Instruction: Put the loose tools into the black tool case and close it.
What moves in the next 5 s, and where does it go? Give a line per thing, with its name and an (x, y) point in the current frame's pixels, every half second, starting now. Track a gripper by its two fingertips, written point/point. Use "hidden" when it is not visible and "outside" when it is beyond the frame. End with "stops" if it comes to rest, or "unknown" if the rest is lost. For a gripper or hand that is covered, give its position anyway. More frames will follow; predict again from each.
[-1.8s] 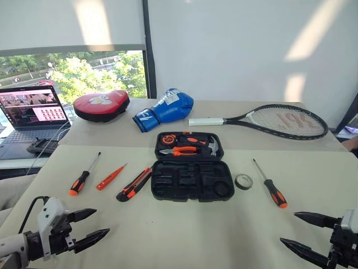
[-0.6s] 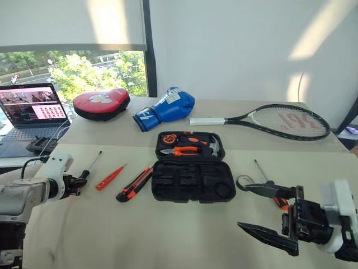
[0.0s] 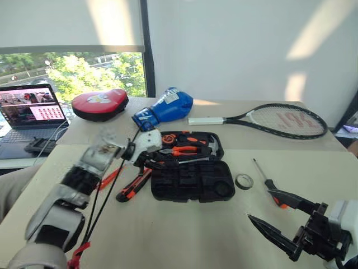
black and orange screwdriver: (272, 188) (275, 189) (277, 190) (279, 191) (279, 191) (275, 190) (274, 189) (273, 188) (257, 176) (217, 169) (199, 171)
left gripper: (169, 160)/(168, 166) (173, 163)/(171, 169) (178, 162)/(176, 167) (182, 161)/(181, 165) (184, 162)/(183, 166) (182, 164)/(181, 168) (179, 163)/(180, 172) (180, 169)/(185, 189) (171, 170)/(177, 194) (150, 173)/(157, 196) (139, 176)/(147, 199)
right gripper: (267, 191)/(247, 214) (273, 198)/(249, 225) (274, 181)/(256, 208) (276, 164)/(262, 191) (274, 157)/(261, 182) (270, 157)/(251, 179) (274, 158)/(252, 172) (276, 176)/(261, 181) (252, 170)/(245, 173) (217, 164)/(214, 169) (204, 168)/(202, 174)

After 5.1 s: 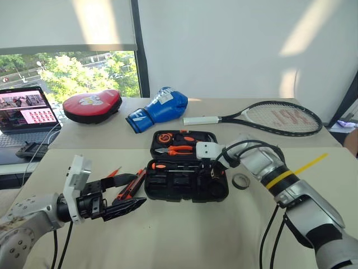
black and orange screwdriver: (170, 166) (166, 168) (166, 168) (165, 169) (170, 167) (171, 167) (175, 167) stops
black and orange screwdriver: (199, 172) (197, 174) (196, 174) (194, 176) (199, 176) (200, 176) (204, 176) stops
orange voltage tester pen: (105, 180) (102, 182) (102, 182) (102, 183) (106, 181) (105, 180) (157, 170) (174, 173) stops
orange and black utility knife: (129, 188) (126, 189) (126, 189) (125, 190) (130, 188) (131, 187) (134, 186) (135, 186) stops
roll of black tape: (241, 181) (238, 180) (238, 180) hidden (243, 183) (243, 183) (247, 184) stops
black tool case: (186, 168) (182, 169) (181, 169) (180, 170) (185, 169) (187, 169) (191, 169) stops
left gripper: (138, 177)/(147, 199) (137, 174)/(147, 197) (133, 168)/(142, 188) (125, 169)/(137, 187) (100, 169)/(115, 181) (102, 176)/(109, 181) (154, 167)/(155, 173) (170, 170)/(168, 176) (171, 170)/(169, 179) (172, 159)/(172, 168) (174, 168)/(172, 172)
right gripper: (204, 169)/(202, 174) (189, 155)/(186, 168) (196, 161)/(195, 165) (192, 170)/(191, 174) (206, 172)/(202, 192) (221, 172)/(214, 199) (243, 174)/(231, 202) (256, 182)/(240, 210) (260, 186)/(243, 214) (260, 185)/(244, 213) (256, 182)/(240, 210)

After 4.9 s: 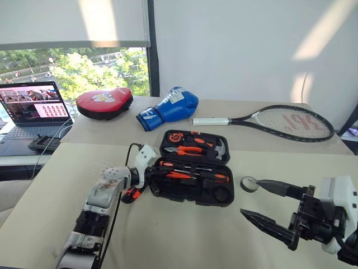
orange voltage tester pen: (175, 174) (173, 177) (173, 178) (173, 177) (173, 178) (172, 178) (173, 179) (173, 179) (174, 179) (173, 182) (171, 182)
orange and black utility knife: (138, 185) (138, 187) (137, 187) (136, 187) (159, 175) (181, 177) (181, 185) (180, 193) (181, 193) (180, 196) (178, 196)
left gripper: (173, 168)/(172, 171) (176, 172)/(174, 176) (157, 174)/(161, 181) (129, 179)/(140, 191) (150, 171)/(156, 183) (169, 177)/(172, 187) (170, 181)/(171, 192) (171, 186)/(170, 198) (179, 176)/(177, 181) (180, 185)/(179, 188) (172, 178)/(171, 181)
right gripper: (256, 182)/(240, 210) (256, 184)/(240, 211) (251, 182)/(237, 209) (246, 177)/(234, 205) (251, 180)/(239, 209) (258, 184)/(246, 214) (262, 186)/(250, 217) (265, 187)/(255, 219) (264, 185)/(252, 217) (261, 184)/(249, 216) (261, 177)/(247, 204)

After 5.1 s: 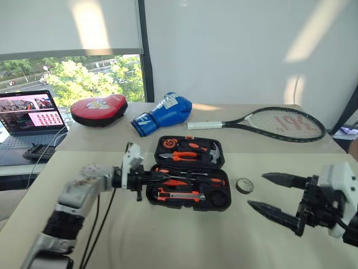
black and orange screwdriver: (173, 171) (175, 171) (172, 171) (173, 171) (173, 170) (174, 170) (172, 170) (170, 169) (170, 171) (169, 181) hidden
black and orange screwdriver: (202, 180) (204, 180) (202, 180) (203, 179) (203, 179) (204, 179) (202, 178) (200, 177) (201, 178) (199, 193) hidden
orange voltage tester pen: (170, 182) (172, 182) (169, 182) (170, 181) (170, 181) (171, 181) (169, 180) (168, 180) (167, 182) (164, 192) hidden
orange and black utility knife: (177, 196) (179, 196) (177, 196) (177, 195) (177, 195) (178, 195) (176, 194) (175, 193) (175, 196) (169, 208) hidden
roll of black tape: (244, 186) (247, 186) (244, 185) (227, 192) (218, 196) (220, 195) (218, 195) (216, 195) (217, 197) (212, 217) hidden
black tool case: (189, 174) (191, 174) (189, 173) (189, 173) (189, 173) (190, 172) (188, 172) (186, 171) (186, 167) (184, 183) (180, 208)
left gripper: (170, 175)/(169, 179) (158, 177)/(159, 206) (162, 179)/(167, 209) (162, 180)/(167, 209) (162, 179)/(168, 208) (162, 175)/(167, 200) (160, 156)/(161, 167) (159, 149)/(158, 153) (153, 148)/(152, 152) (147, 157)/(147, 161) (131, 172)/(134, 179)
right gripper: (261, 175)/(247, 201) (257, 176)/(241, 191) (242, 180)/(235, 192) (226, 190)/(221, 199) (217, 195)/(213, 203) (220, 186)/(216, 197) (220, 157)/(218, 163) (218, 148)/(217, 152) (221, 149)/(220, 153) (226, 171)/(225, 175) (243, 201)/(238, 216)

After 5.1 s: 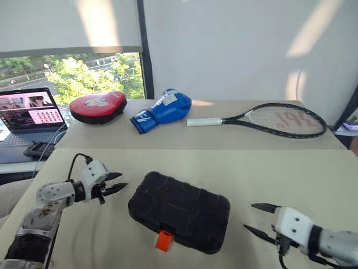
black tool case: (180, 212) (176, 207) (174, 198) (173, 174) (174, 169) (173, 169) (172, 168) (172, 168) (169, 167) (166, 165) (166, 166)
left gripper: (123, 174)/(128, 183) (125, 175)/(128, 190) (129, 183)/(129, 209) (136, 178)/(138, 205) (163, 172)/(168, 196) (169, 175)/(175, 197) (168, 175)/(174, 197) (167, 176)/(174, 198) (166, 176)/(172, 197) stops
right gripper: (251, 205)/(243, 225) (218, 221)/(215, 232) (201, 224)/(199, 229) (207, 175)/(204, 182) (210, 176)/(199, 188) (209, 178)/(194, 191) (206, 177)/(193, 189) (203, 177)/(193, 187) (196, 176)/(192, 180) (189, 175)/(187, 178) (190, 170)/(188, 173)

